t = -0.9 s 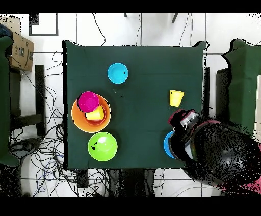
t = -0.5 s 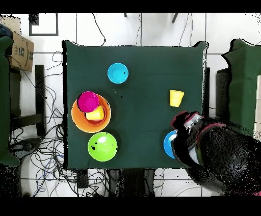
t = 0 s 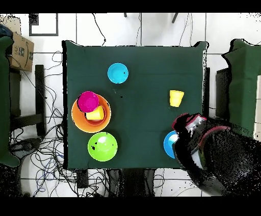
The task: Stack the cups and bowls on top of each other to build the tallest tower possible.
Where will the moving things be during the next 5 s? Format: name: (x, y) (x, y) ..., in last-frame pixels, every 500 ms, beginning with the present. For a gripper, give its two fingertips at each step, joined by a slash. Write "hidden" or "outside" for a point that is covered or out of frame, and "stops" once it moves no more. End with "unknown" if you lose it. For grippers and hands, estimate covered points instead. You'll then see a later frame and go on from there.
gripper: (189, 119)/(198, 128) (190, 117)/(200, 125) (190, 115)/(202, 121) (191, 111)/(203, 116) (189, 118)/(200, 122) (180, 123)/(190, 127) (177, 123)/(187, 127) (175, 124)/(185, 127) (175, 126)/(184, 129) (170, 127)/(179, 129) (167, 128)/(175, 129)

